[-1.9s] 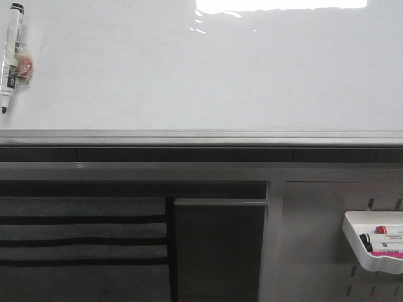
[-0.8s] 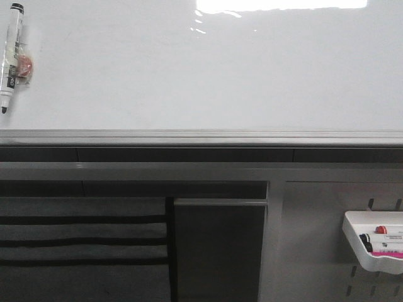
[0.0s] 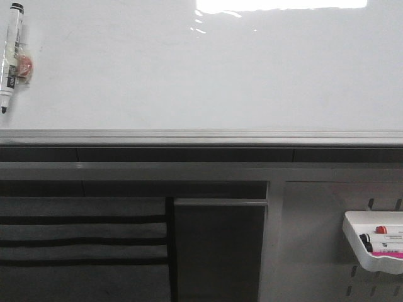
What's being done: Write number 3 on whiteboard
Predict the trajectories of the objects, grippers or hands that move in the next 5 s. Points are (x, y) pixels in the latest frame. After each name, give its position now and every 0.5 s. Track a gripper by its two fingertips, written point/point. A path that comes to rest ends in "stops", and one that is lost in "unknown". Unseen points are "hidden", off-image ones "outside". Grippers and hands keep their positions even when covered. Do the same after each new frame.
black whiteboard marker with taped red magnet: (13, 59) (13, 59) (13, 59) (13, 59) (13, 59) (13, 59) (14, 58) (17, 58) (37, 52) (104, 38) (124, 43)
left gripper: outside outside outside outside outside outside (25, 91)/(2, 81) (24, 94)/(5, 83) (21, 101)/(8, 79) (65, 98)/(62, 70) (80, 111)/(77, 74)
right gripper: outside outside outside outside outside outside outside outside outside (327, 28)/(318, 6) (172, 60)/(179, 16)

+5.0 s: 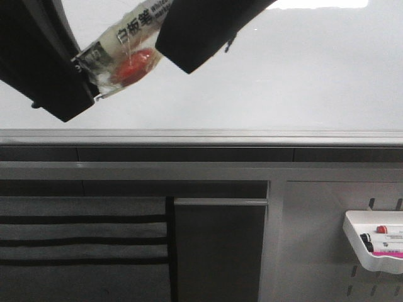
black whiteboard marker with taped red magnet: (124, 43) (124, 44) (167, 31) (210, 18) (253, 5) (272, 3) (292, 1) (272, 13) (253, 25) (271, 40) (275, 82)
left gripper: (80, 111)/(77, 74) (78, 111)/(76, 75) (53, 81)/(50, 52) (28, 50)/(25, 29) (3, 20)/(0, 5) outside outside outside outside outside outside
right gripper: (172, 60)/(179, 16) (146, 47)/(151, 18) outside outside outside outside outside outside (275, 19)/(261, 13) (291, 34)/(277, 27) (296, 76)/(282, 69)

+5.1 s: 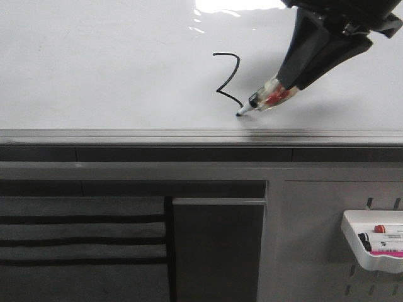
black whiteboard marker with taped red magnet: (275, 91) (244, 61) (273, 16) (303, 29) (233, 16) (199, 17) (196, 16) (196, 15) (143, 7) (58, 25) (46, 48)
left gripper: outside outside outside outside outside (163, 65)/(165, 19) (167, 58)/(165, 19) (171, 49)/(165, 19) (129, 31)/(122, 10) (58, 52)/(48, 37) (49, 74)/(36, 63)
right gripper: (296, 86)/(282, 79) (268, 58)/(256, 50) (310, 16)/(299, 5) (339, 32)/(330, 11) (276, 18)/(267, 3) (241, 17)/(232, 0) (235, 20)/(227, 1) (235, 23)/(227, 2) outside outside outside

